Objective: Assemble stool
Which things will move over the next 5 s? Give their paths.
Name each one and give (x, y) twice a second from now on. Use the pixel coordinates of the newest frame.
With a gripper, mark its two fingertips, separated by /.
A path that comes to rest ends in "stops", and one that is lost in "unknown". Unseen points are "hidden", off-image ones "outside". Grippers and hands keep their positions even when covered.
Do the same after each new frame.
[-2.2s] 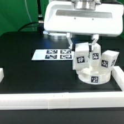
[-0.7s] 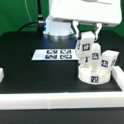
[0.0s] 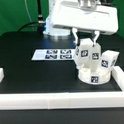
white stool leg: (83, 53) (86, 54) (88, 54) (91, 55) (91, 55) (90, 57) (87, 59) stops
round white stool seat: (95, 75) (95, 75) (95, 75) (97, 75) (97, 75) (96, 74) (92, 74) stops
white stool leg: (94, 57) (94, 57) (95, 57) (97, 57) (97, 57) (97, 56) (94, 56) stops
white stool leg: (108, 62) (108, 62) (109, 62) (111, 62) (111, 62) (109, 62) (105, 62) stops
gripper: (80, 45)/(90, 46) (83, 46)/(93, 47) (83, 47)/(94, 48) (88, 47)/(98, 48) (88, 47)/(98, 48) (88, 49)/(98, 50) (82, 51)/(92, 52) (80, 50)/(100, 51) (74, 41)/(96, 41) (74, 42)/(96, 41) (80, 40)/(102, 37)

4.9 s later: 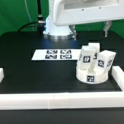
white stool leg: (86, 59) (86, 59) (86, 59) (86, 59) (86, 59) (86, 59) (86, 59) (84, 60) (84, 60) (88, 60) (89, 60)
round white stool seat: (92, 75) (92, 75) (92, 75) (92, 75) (92, 75) (92, 75) (92, 75) (91, 75) (91, 75) (95, 74) (97, 74)
white stool leg: (94, 57) (94, 57) (94, 57) (94, 57) (94, 57) (94, 57) (93, 57) (92, 57) (92, 57) (96, 56) (97, 56)
white stool leg: (105, 63) (105, 63) (105, 63) (105, 63) (105, 63) (105, 63) (105, 63) (104, 63) (104, 63) (109, 62) (111, 62)
gripper: (79, 39)/(101, 37) (78, 46)/(96, 42) (77, 48)/(90, 42) (81, 51)/(82, 44) (85, 53)/(80, 45) (85, 54)/(82, 46) (84, 52)/(82, 48) (82, 52)/(84, 48) (78, 51)/(86, 49) (83, 49)/(94, 50) (85, 49)/(96, 50)

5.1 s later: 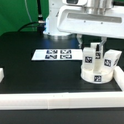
white stool leg: (89, 60) (88, 60) (87, 61) stops
gripper: (85, 49)/(96, 50) (86, 49)/(95, 51) (88, 49)/(94, 52) (87, 45)/(98, 49) (83, 46)/(103, 49) (80, 47)/(103, 48) (82, 49)/(102, 47) (83, 50)/(98, 46) (88, 53)/(93, 47) (90, 54)/(88, 47) (89, 54)/(86, 49)

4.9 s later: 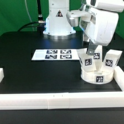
white stool leg: (86, 61) (86, 61) (86, 61) (86, 61) (86, 60) (87, 60) (88, 60) (90, 61) (92, 61) (92, 62) (92, 62)
white stool leg: (96, 57) (96, 57) (96, 57) (97, 58) (97, 57) (98, 57) (99, 57) (100, 57) stops
white stool leg: (112, 62) (112, 62) (111, 62) (110, 63) (109, 64) (108, 64) (108, 64) (109, 64) (110, 64) (111, 64) (112, 64)
gripper: (90, 54)/(85, 48) (88, 53)/(86, 49) (84, 52)/(88, 49) (83, 51)/(91, 49) (83, 50)/(93, 50) (84, 49)/(95, 51) (85, 48)/(95, 51) (88, 48)/(94, 53) (92, 49)/(93, 53) (94, 50)/(90, 54) (97, 50)/(92, 53)

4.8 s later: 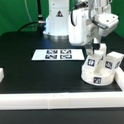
white stool leg: (93, 62) (92, 63) (91, 63) (91, 63) (91, 63) (91, 63) (91, 63) (91, 63) (91, 63) (90, 64) (90, 64)
gripper: (96, 50)/(92, 53) (98, 47)/(91, 54) (96, 47)/(94, 54) (88, 48)/(102, 53) (85, 49)/(106, 51) (84, 51)/(108, 49) (82, 52)/(104, 49) (83, 54)/(100, 49) (81, 58)/(95, 52) (84, 56)/(92, 53) (83, 55)/(94, 55)

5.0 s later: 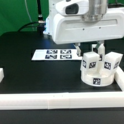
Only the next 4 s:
white stool leg: (90, 64) (88, 65) (87, 65) (86, 64) (87, 64) (86, 63) (87, 63) (89, 63) (89, 62)
round white stool seat: (98, 77) (98, 78) (98, 78) (98, 78) (99, 78) (100, 80) (100, 81) (101, 82) (101, 82)
white stool leg: (99, 58) (101, 59) (101, 59) (101, 59) (101, 59) (105, 60) (111, 62) (115, 64) (115, 64)
white stool leg: (111, 65) (111, 66) (111, 66) (111, 66) (111, 66) (109, 68) (104, 71) (102, 72) (101, 72)
gripper: (83, 55)/(94, 55) (84, 55)/(96, 56) (85, 55)/(95, 57) (87, 54)/(94, 57) (90, 54)/(92, 57) (92, 54)/(90, 58) (94, 55)/(88, 58) (98, 54)/(90, 57) (98, 54)/(91, 57)

